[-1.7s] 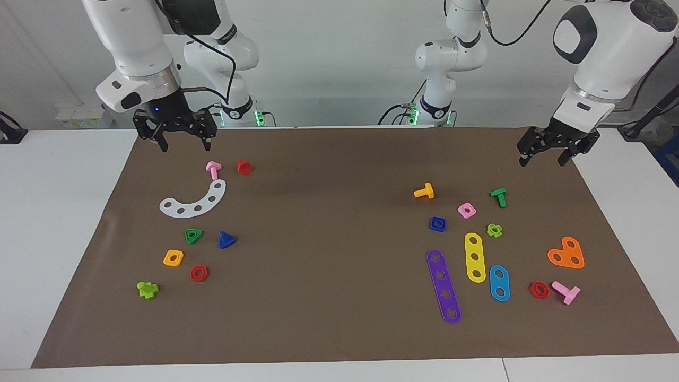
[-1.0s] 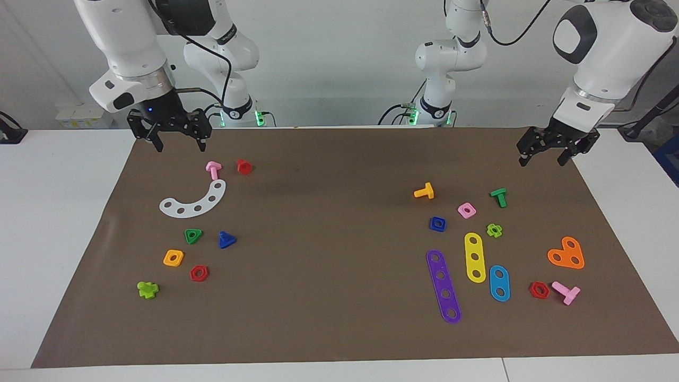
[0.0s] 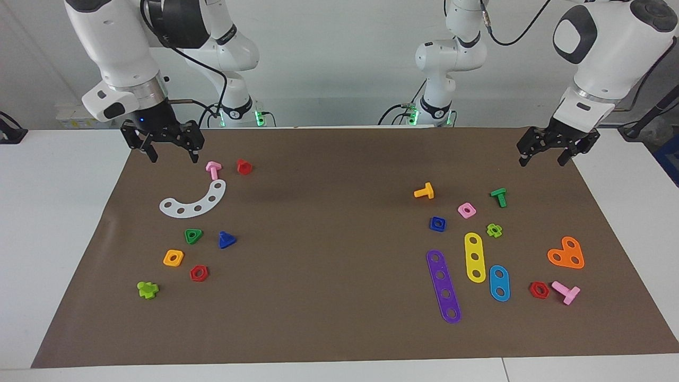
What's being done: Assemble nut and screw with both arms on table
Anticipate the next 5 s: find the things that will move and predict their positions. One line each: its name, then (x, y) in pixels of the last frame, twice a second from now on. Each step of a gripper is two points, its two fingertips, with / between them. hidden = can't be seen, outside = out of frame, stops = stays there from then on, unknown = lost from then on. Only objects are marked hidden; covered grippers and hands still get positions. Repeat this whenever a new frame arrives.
blue triangular-head screw: (226, 240) (226, 240) (226, 240) (226, 240) (226, 240) (226, 240) (226, 240) (227, 240) (226, 242) (269, 229) (319, 213)
robot's left gripper: (526, 162)/(562, 161) (526, 162)/(562, 161) (524, 161)/(559, 160) (521, 161)/(557, 160) (484, 195)/(517, 195) (446, 221)/(474, 227) (431, 221)/(455, 230) (427, 219)/(449, 228) (427, 218)/(447, 228) (430, 221)/(444, 227) (431, 224)/(445, 227)
robot's right gripper: (162, 172)/(198, 173) (181, 206)/(213, 206) (202, 225)/(231, 224) (205, 233)/(232, 233) (210, 236)/(234, 235) (212, 235)/(235, 234) (213, 236)/(233, 235) (215, 237)/(231, 237) (220, 237)/(226, 237) (271, 228)/(277, 228) (316, 210)/(322, 211)

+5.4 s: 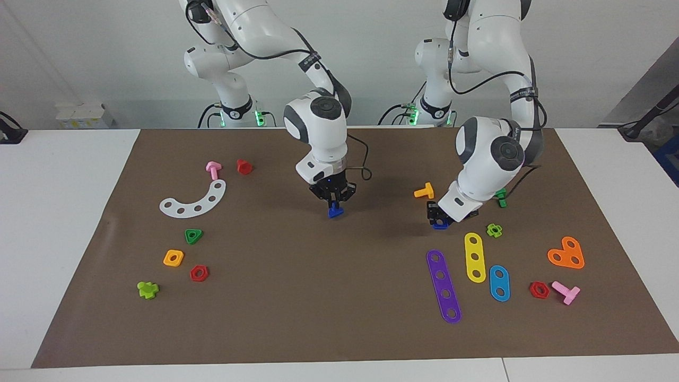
blue square nut: (440, 223) (421, 224) (399, 226) (357, 216) (341, 209) (332, 204) (328, 203) (330, 205) stops
robot's left gripper: (433, 222)/(447, 223) (405, 225)/(419, 223) (388, 227)/(402, 225) (339, 214)/(353, 211) (323, 205)/(337, 204) (321, 202)/(335, 201) (319, 204)/(332, 202) (322, 207)/(336, 205) (325, 208)/(339, 206) (322, 210)/(346, 207) (358, 222)/(388, 216)
robot's right gripper: (330, 207)/(336, 207) (328, 208)/(334, 208) (311, 204)/(336, 207) (239, 189)/(271, 195) (180, 170)/(214, 177) (167, 147)/(205, 152) (160, 153)/(199, 155) stops

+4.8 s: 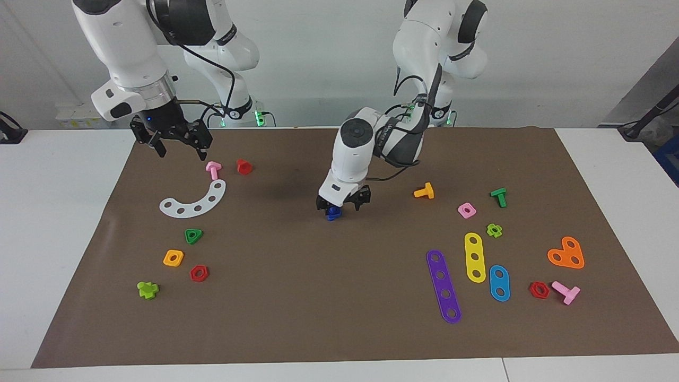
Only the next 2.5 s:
robot's left gripper: (326, 213)/(354, 208) (423, 226)/(454, 221) (503, 179)/(534, 173) (507, 154)/(540, 148) stops

